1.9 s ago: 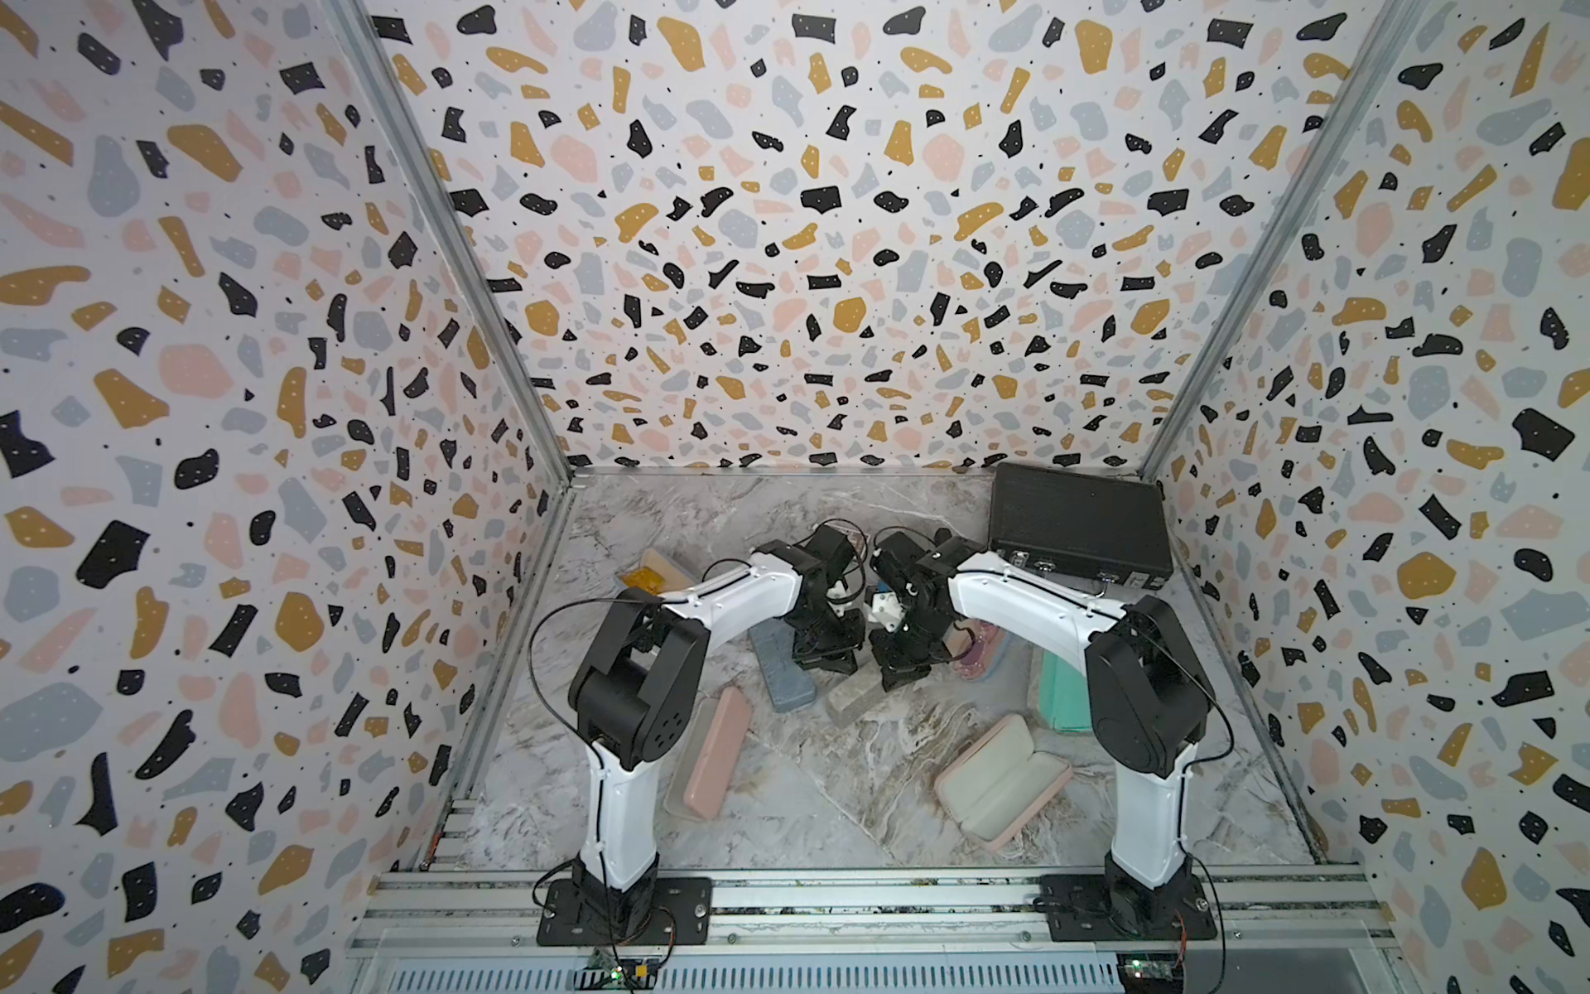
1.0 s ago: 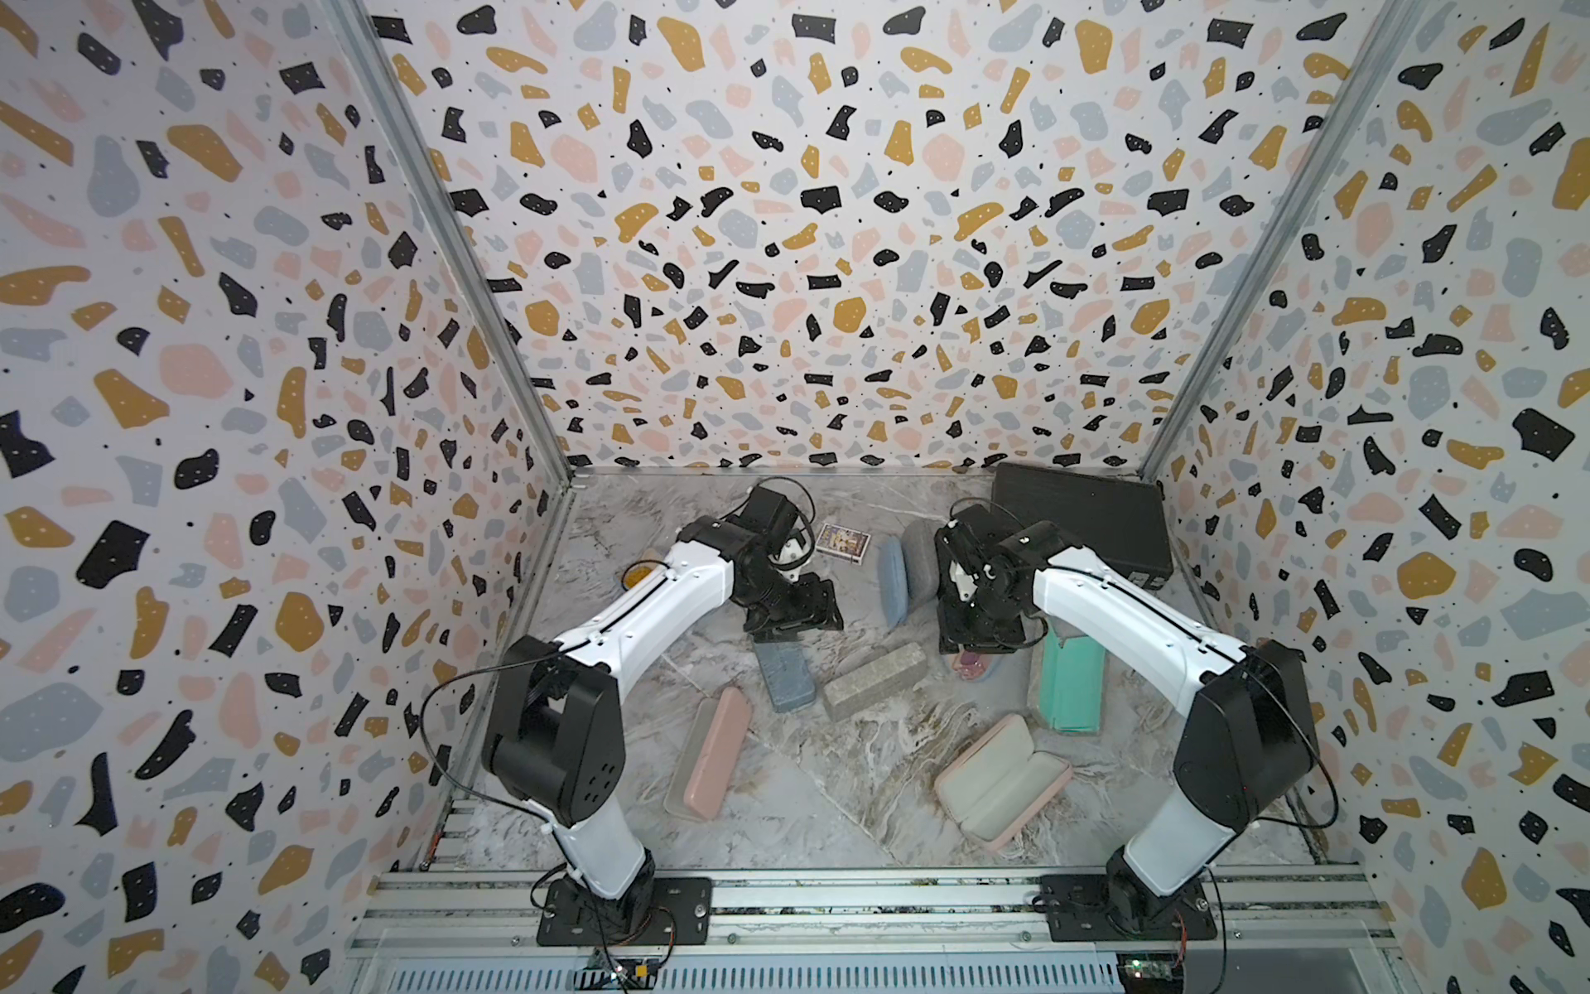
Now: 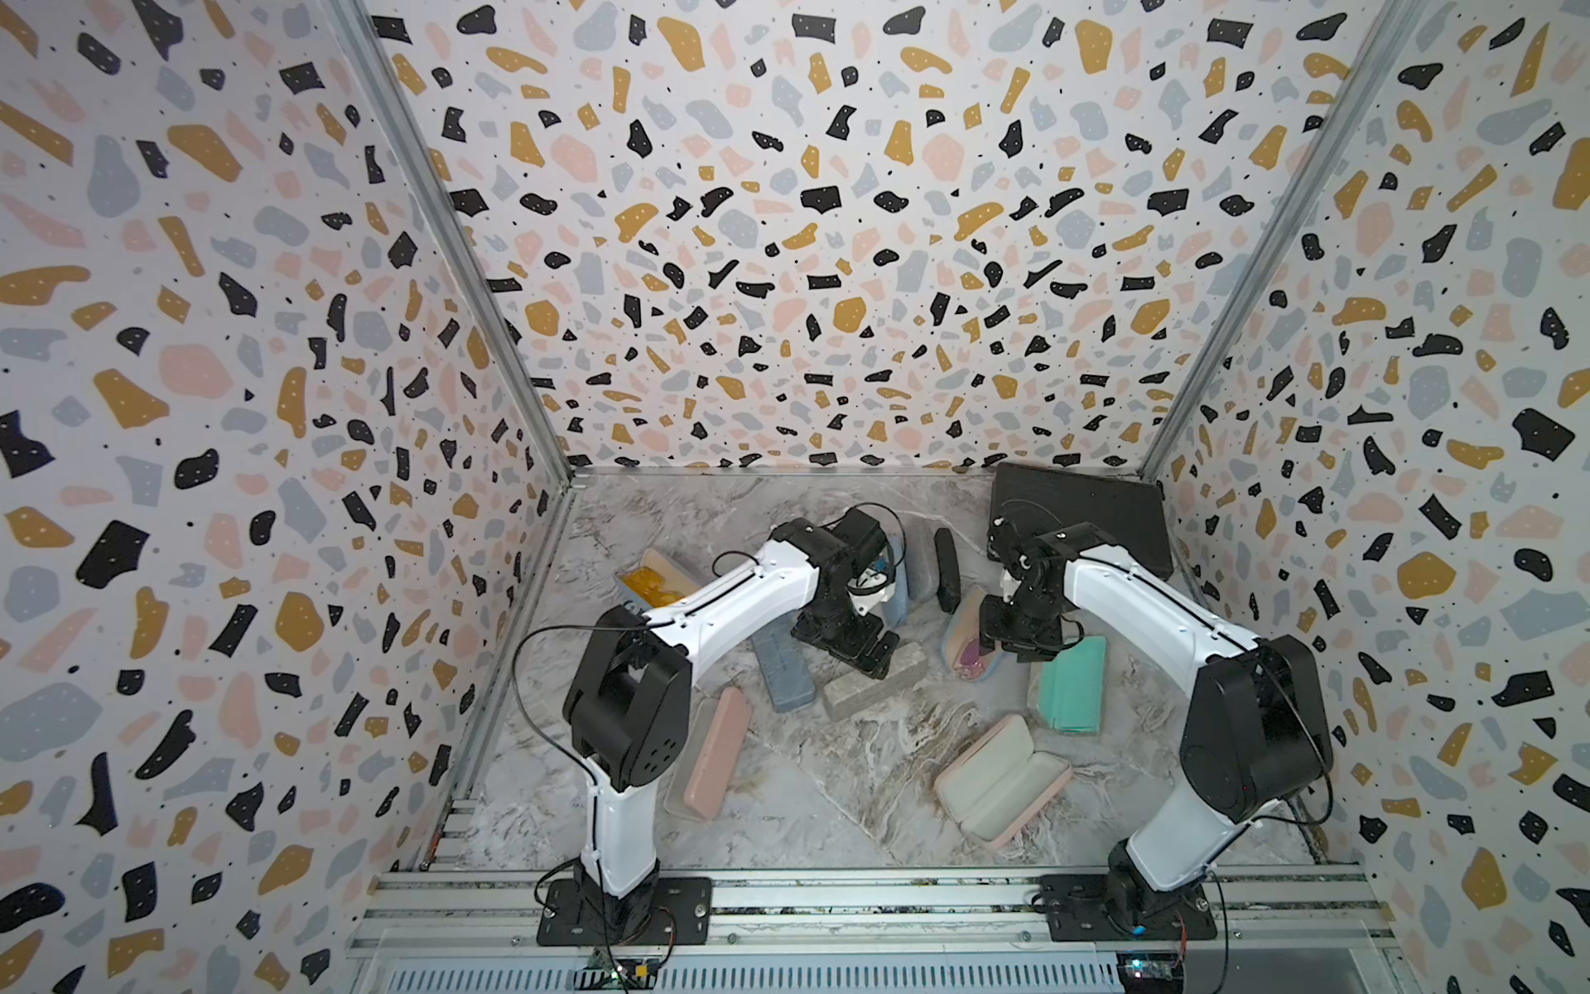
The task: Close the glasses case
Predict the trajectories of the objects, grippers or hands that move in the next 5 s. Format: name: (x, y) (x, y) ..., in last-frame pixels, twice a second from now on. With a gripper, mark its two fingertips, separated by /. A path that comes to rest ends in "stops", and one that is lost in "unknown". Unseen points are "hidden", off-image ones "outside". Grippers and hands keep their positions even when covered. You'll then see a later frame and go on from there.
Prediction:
gray rectangular glasses case: (874, 681) (873, 683) (868, 682) (822, 664) (798, 655) stops
light blue case with pink glasses: (976, 639) (975, 637) (974, 636) (974, 636) (974, 636) (974, 636) (974, 636) (975, 635) (976, 634) (929, 656) (912, 666)
robot's left gripper: (830, 647)/(883, 674) (854, 663)/(902, 693) (862, 672)/(875, 679) (818, 653)/(832, 658) (789, 645)/(808, 648) (786, 645)/(811, 647) (785, 644)/(811, 646) (783, 646)/(809, 648) (783, 639)/(810, 641) stops
robot's right gripper: (981, 652)/(1017, 658) (985, 658)/(1020, 665) (985, 657)/(1019, 664) (986, 657)/(1015, 664) (990, 661)/(1010, 665) (989, 648)/(1006, 652) (994, 646)/(1007, 650) (999, 646)/(1002, 647) (999, 658)/(1002, 658) (959, 679)/(962, 679) (939, 685)/(943, 685)

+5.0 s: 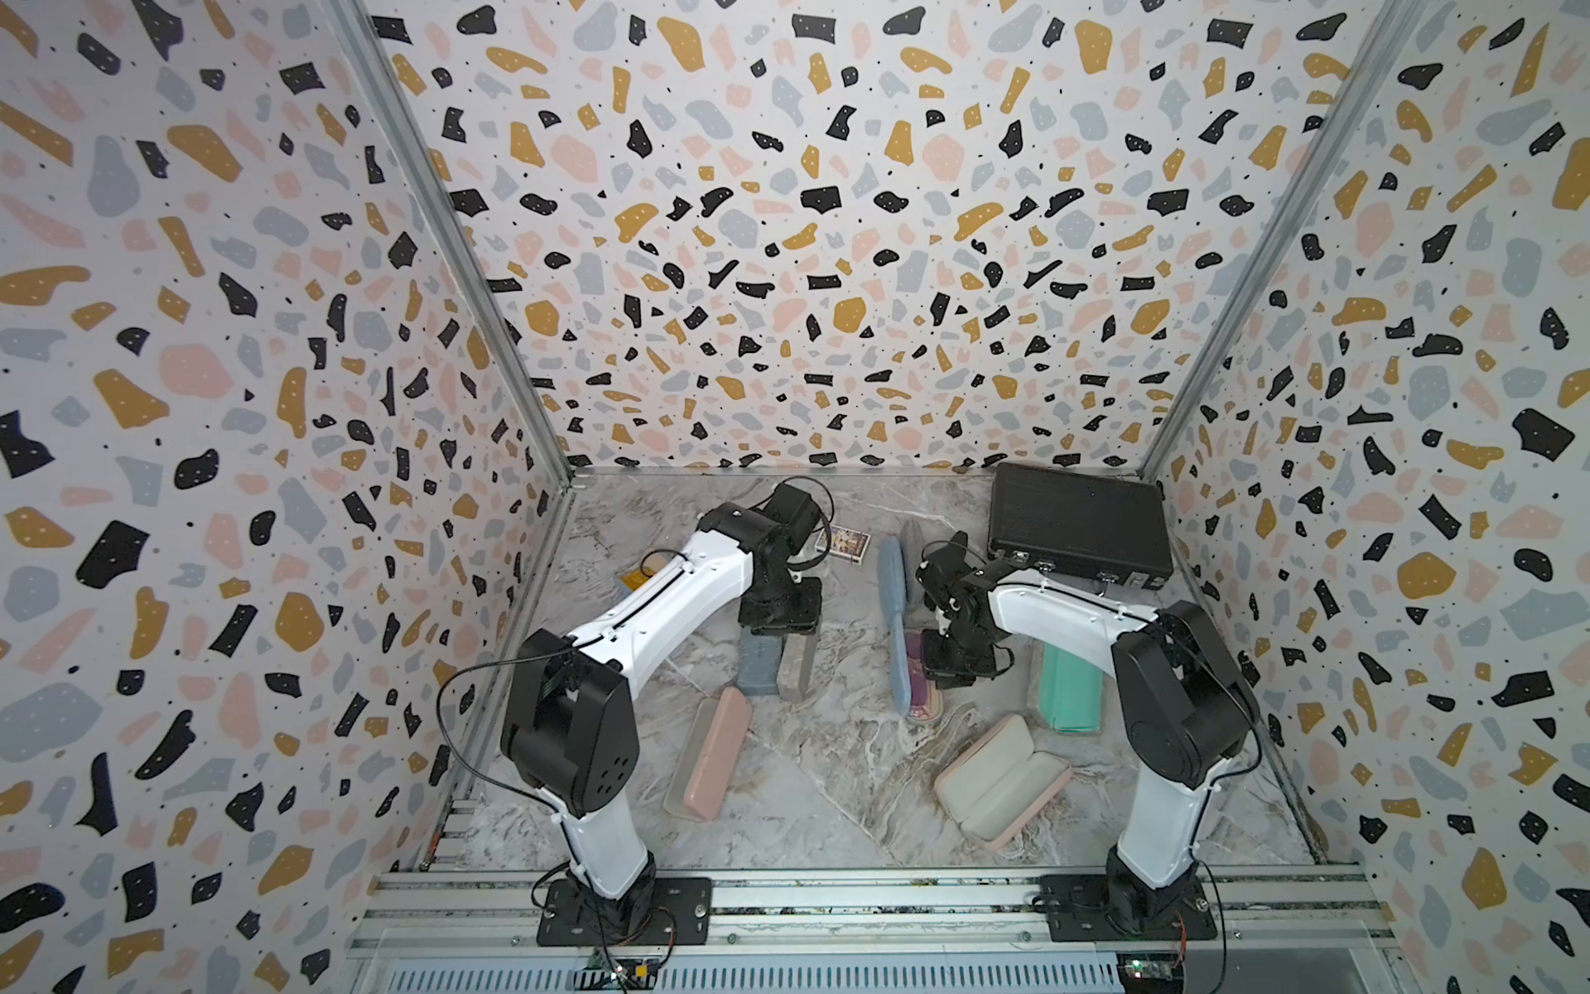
light blue case with pink glasses: (909, 668) (903, 671) (897, 673) (897, 673) (897, 673) (897, 675) (895, 677) (892, 678) (888, 682) stops
robot's left gripper: (784, 632)/(812, 631) (792, 638)/(820, 638) (808, 652)/(830, 652) (822, 670)/(823, 670) (841, 687)/(843, 687) (855, 697)/(856, 697) stops
robot's right gripper: (938, 684)/(942, 685) (932, 681)/(943, 682) (938, 656)/(951, 657) (951, 669)/(951, 669) (943, 674)/(943, 674) (928, 684)/(928, 684) (919, 686)/(919, 686) (915, 688)/(915, 688) (914, 696)/(914, 696) (902, 698)/(902, 698) (899, 693)/(900, 693)

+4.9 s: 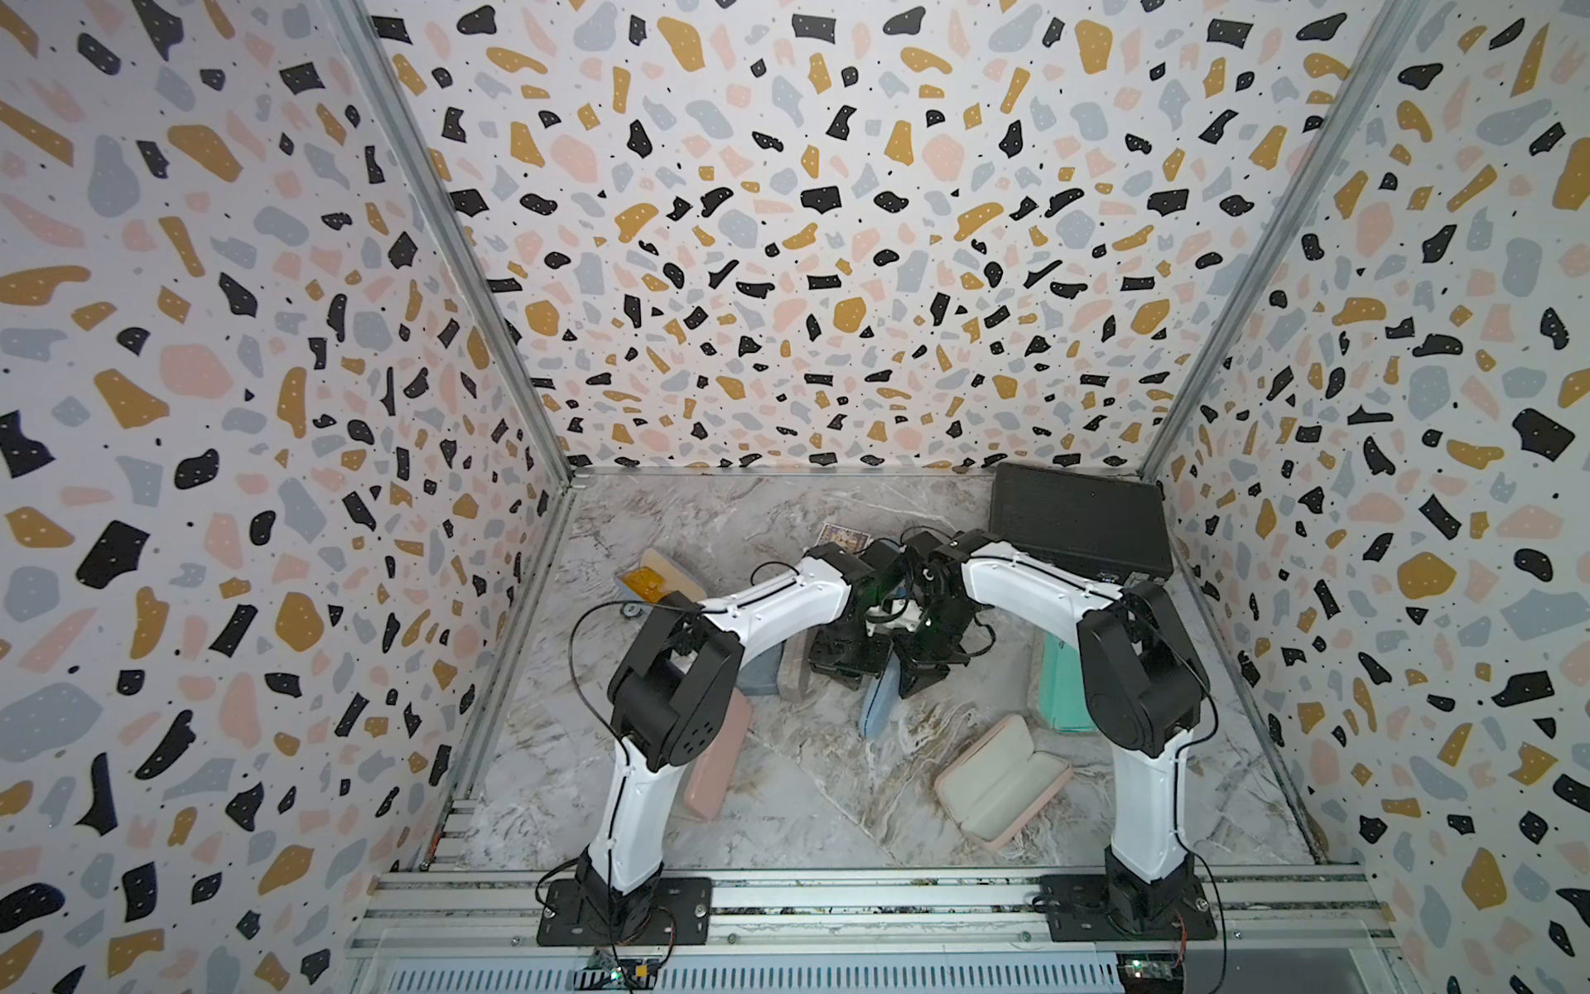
gray glasses case with mint lining: (1066, 681) (1066, 681) (1066, 681) (1067, 680) (1069, 679) (1070, 679) (1084, 674) (1087, 655) (1051, 641) (1005, 648) (959, 655)
robot's left gripper: (859, 688)/(860, 688) (840, 645)/(842, 645) (782, 634)/(837, 631) (790, 631)/(849, 624) (794, 636)/(851, 628) (794, 638)/(852, 629) (795, 637)/(852, 628) (791, 642)/(849, 633) (782, 639)/(840, 628) (769, 639)/(828, 627) (760, 637)/(819, 623)
robot's right gripper: (901, 696)/(901, 696) (902, 672)/(915, 671) (964, 647)/(1004, 650) (1012, 672)/(1062, 678) (1015, 677)/(1057, 683) (1032, 680)/(1040, 681) (1044, 677)/(1052, 678) (1058, 649)/(1067, 650) (1003, 635)/(1012, 636) (945, 639)/(953, 639) (917, 654)/(924, 653)

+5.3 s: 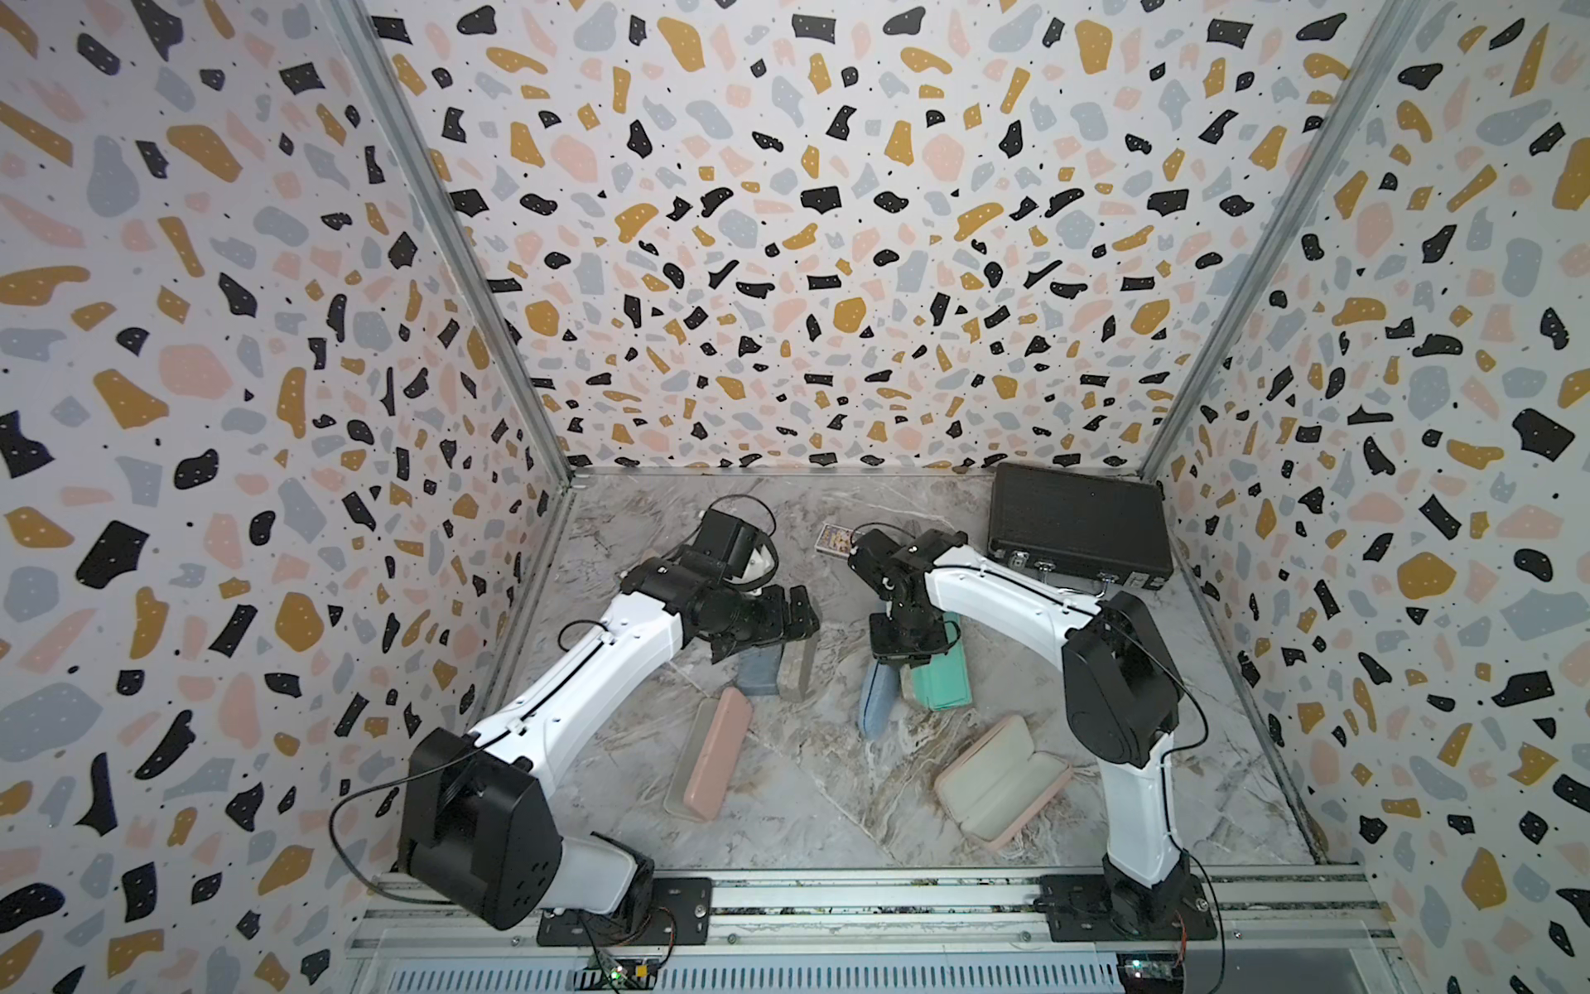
light blue case with pink glasses: (882, 686) (853, 686) stops
robot's left gripper: (756, 639)/(815, 624) (750, 642)/(809, 627) (755, 644)/(812, 627) (762, 648)/(818, 629) (763, 651)/(819, 632) (781, 649)/(828, 633) (841, 651)/(842, 651) (849, 661)/(851, 661) (862, 668)/(864, 668) (871, 673)/(872, 673) (877, 674)/(878, 674)
robot's right gripper: (898, 665)/(905, 665) (858, 669)/(865, 668) (882, 672)/(890, 672) (897, 666)/(909, 666) (890, 665)/(916, 664) (912, 635)/(931, 635) (990, 651)/(990, 651) (981, 655)/(981, 655) (973, 664)/(973, 664) (962, 672)/(962, 672) (952, 674)/(952, 674)

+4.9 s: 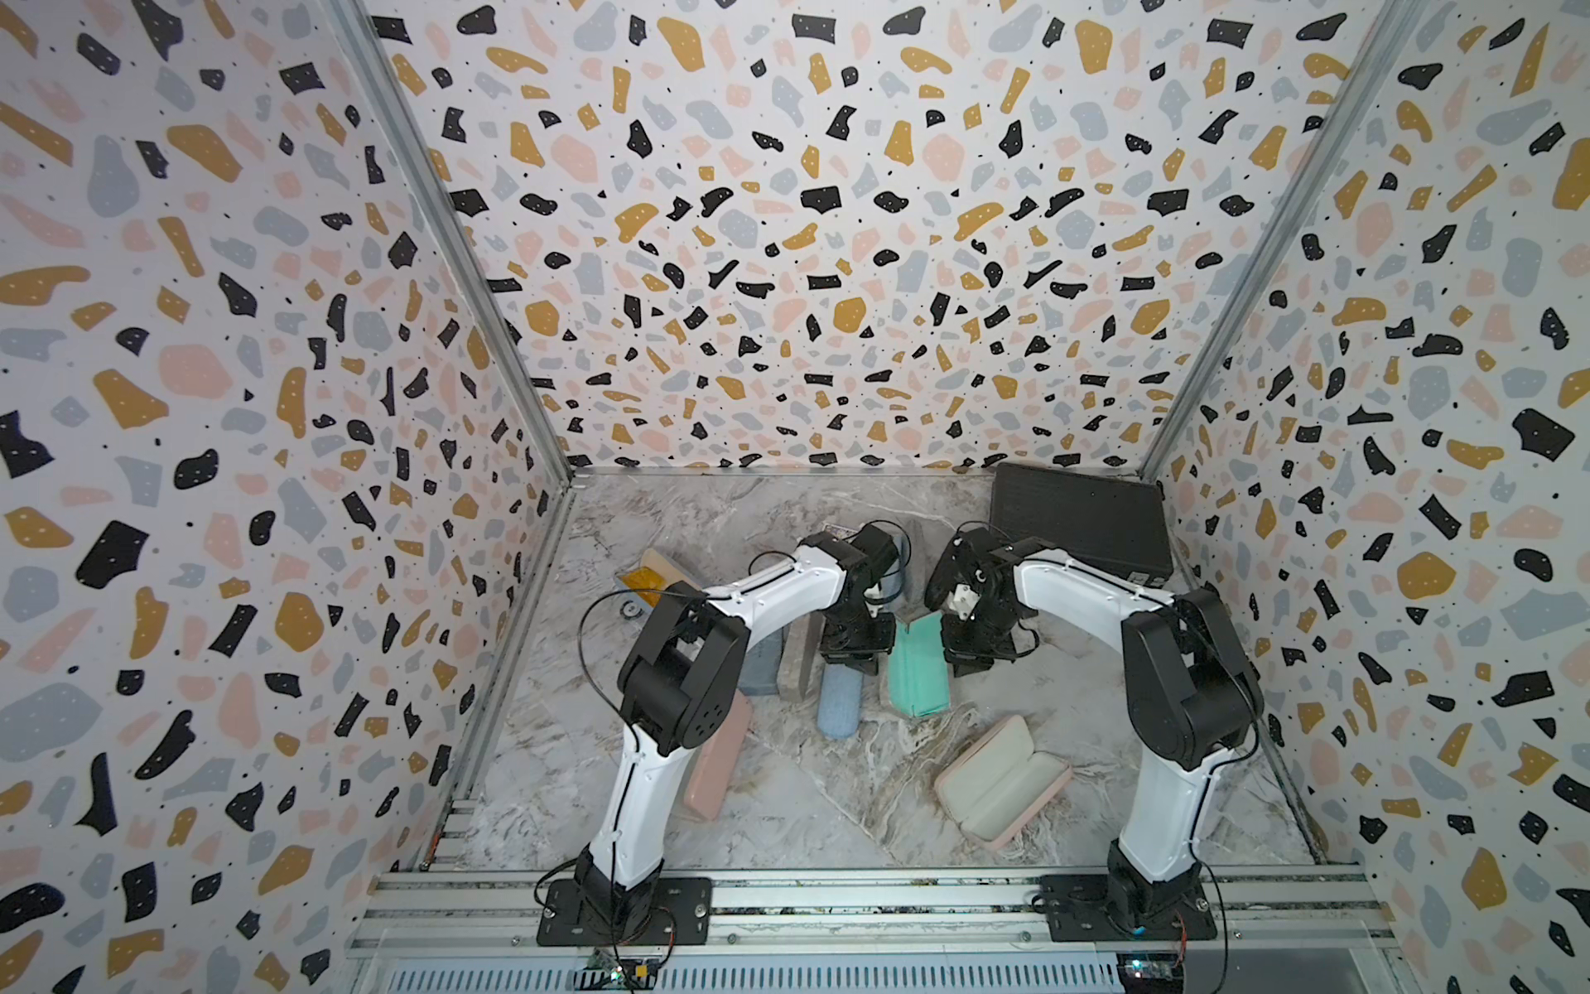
pink glasses case with cream lining: (1001, 780) (1001, 780) (1001, 780) (1001, 780) (1001, 780) (1001, 780) (1001, 780) (999, 778) (992, 774) (1009, 755) (1037, 731)
robot's left gripper: (877, 673)/(878, 673) (878, 674)/(880, 674) (890, 670)/(891, 670) (878, 650)/(879, 650) (825, 641)/(852, 639) stops
robot's right gripper: (952, 674)/(952, 674) (942, 669)/(942, 669) (932, 673)/(932, 673) (959, 650)/(974, 651) (992, 700)/(1032, 707) (964, 716)/(999, 724) (971, 723)/(1004, 733) (975, 729)/(988, 733) (970, 731)/(983, 735) (977, 730)/(980, 730) (1001, 702)/(1003, 702)

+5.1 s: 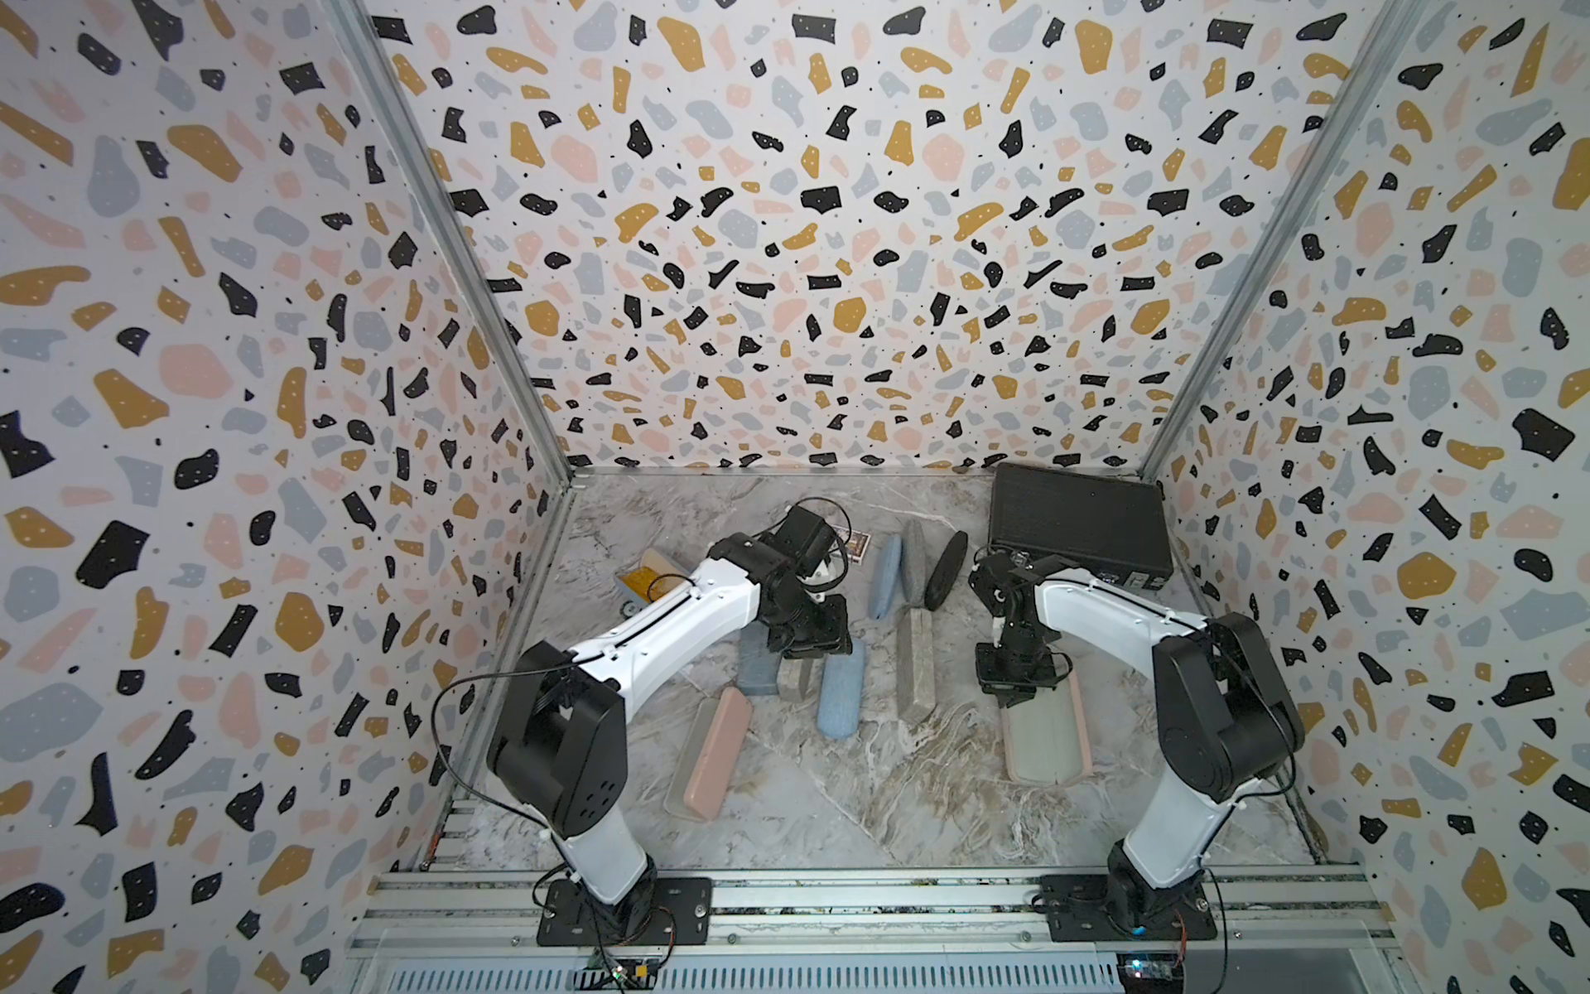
robot's left gripper: (825, 653)/(851, 650) (840, 635)/(866, 631) (918, 631)/(919, 631) (953, 674)/(954, 674) (955, 703)/(956, 703) (963, 719)/(964, 719) (975, 728)/(976, 729) (989, 728)/(991, 728) stops
robot's right gripper: (1001, 705)/(1005, 705) (993, 684)/(1010, 685) (1079, 639)/(1079, 639) (1126, 677)/(1126, 677) (1110, 689)/(1110, 689) (1092, 705)/(1092, 705) (1079, 712)/(1079, 712) (1072, 719)/(1072, 720) (1067, 721)/(1067, 721) (1057, 725)/(1057, 725) (1044, 729)/(1044, 729)

